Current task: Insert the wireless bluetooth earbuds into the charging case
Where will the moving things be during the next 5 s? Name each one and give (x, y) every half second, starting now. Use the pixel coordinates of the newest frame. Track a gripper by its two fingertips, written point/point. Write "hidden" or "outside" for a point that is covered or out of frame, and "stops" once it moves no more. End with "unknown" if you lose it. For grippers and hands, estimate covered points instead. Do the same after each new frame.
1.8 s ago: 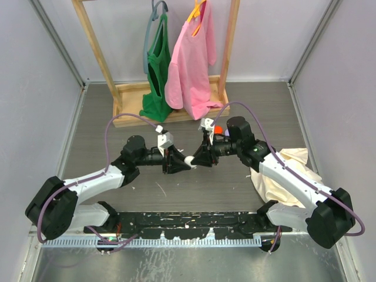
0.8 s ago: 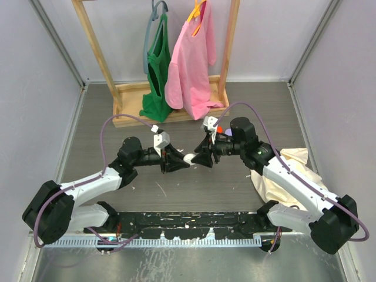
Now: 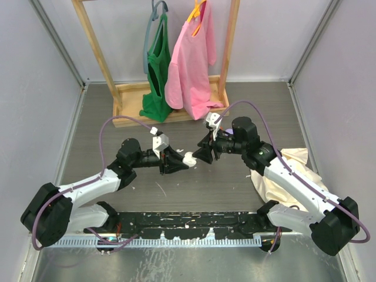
white charging case: (189, 159) (187, 155) (185, 150) (185, 146) (186, 148) (187, 148) (187, 149) (187, 150) (187, 152) (187, 152) (187, 155)
robot's left gripper: (188, 162)/(188, 166) (187, 159)/(187, 163) (184, 152)/(185, 156) (184, 148)/(185, 152) (186, 151)/(187, 155) stops
robot's right gripper: (193, 155)/(198, 145) (194, 150)/(203, 135) (201, 152)/(214, 136) (196, 156)/(205, 139) (189, 157)/(192, 144) (187, 158)/(188, 147) (187, 158)/(187, 148) stops

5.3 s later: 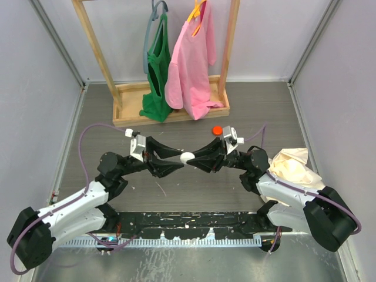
robot's left gripper: (182, 152)/(183, 163) (185, 154)/(186, 164) (185, 159)/(186, 162) (185, 157)/(185, 161) (185, 158)/(185, 161) (184, 156)/(185, 164) (182, 150)/(186, 164) (182, 148)/(186, 160) (180, 142)/(186, 153) (177, 141)/(186, 152) (154, 144)/(170, 149)
robot's right gripper: (187, 161)/(187, 155) (186, 164)/(186, 159) (186, 166)/(186, 159) (186, 167)/(185, 158) (186, 166)/(185, 159) (185, 166)/(185, 161) (185, 167)/(185, 162) (186, 167)/(185, 161) (186, 169)/(185, 163) (186, 168)/(186, 162) (189, 168)/(190, 163)

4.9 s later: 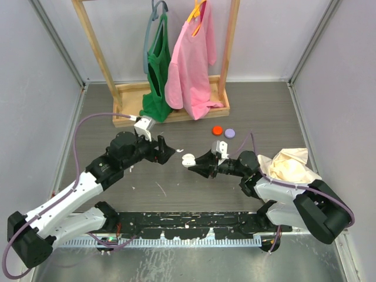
white earbud: (131, 168) (131, 168) (131, 168) (131, 168) (131, 168) (132, 168) (133, 169) (140, 163) hidden hidden hidden
robot's left gripper: (159, 143)/(174, 149) (130, 154)/(147, 152) (123, 164)/(138, 161) (125, 166)/(134, 164) (128, 167)/(135, 166) (129, 167)/(135, 166) (132, 167)/(135, 166) (140, 161)/(142, 160) (153, 153)/(156, 153) (165, 149)/(168, 149) (180, 150)/(183, 150)

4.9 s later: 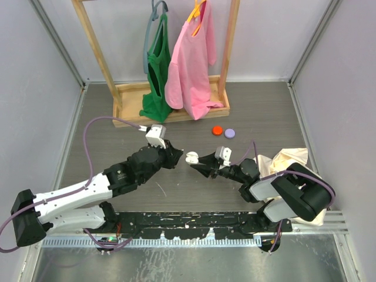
white charging case: (192, 158) (193, 157) (193, 157) (193, 157) (193, 157) (194, 157) (194, 156) (196, 155) (198, 153) stops
robot's left gripper: (178, 150)/(181, 151) (191, 151)/(194, 152) (195, 153)/(198, 154) (194, 154)/(197, 155) (194, 154)/(197, 155) (195, 156)/(198, 157) (190, 153)/(200, 156) (173, 151)/(186, 155) (164, 150)/(176, 151) (176, 145)/(187, 147) (183, 146)/(191, 147)
robot's right gripper: (191, 164)/(192, 159) (191, 163)/(193, 158) (191, 163)/(193, 158) (191, 163)/(193, 158) (192, 163)/(194, 158) (192, 163)/(194, 158) (192, 163)/(194, 158) (194, 161)/(196, 157) (196, 158)/(199, 154) stops

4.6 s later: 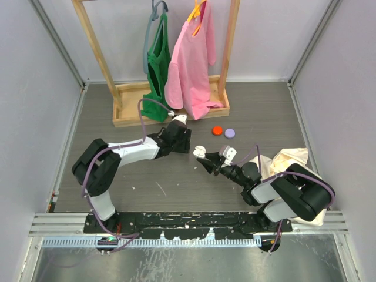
robot's left gripper: (178, 145)/(188, 147) (183, 147)/(191, 148) (180, 154)/(188, 155) (174, 156)/(182, 156) (173, 149)/(180, 150) (174, 150)/(179, 150) (174, 151)/(177, 151) (168, 150)/(171, 151) (170, 149)/(173, 150) (181, 146)/(183, 147) (194, 144)/(196, 147)

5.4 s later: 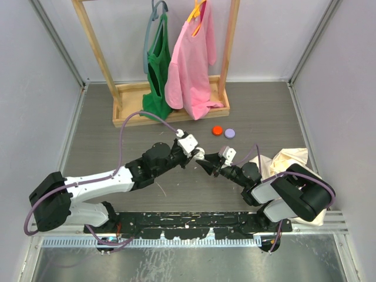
robot's left gripper: (197, 147)/(199, 149) (197, 149)/(199, 152) (198, 149)/(200, 152) (195, 152)/(198, 156) (191, 150)/(198, 160) (181, 146)/(195, 158) (181, 146)/(196, 156) (174, 144)/(189, 152) (176, 145)/(190, 152) (178, 145)/(191, 153) (176, 142)/(189, 149)

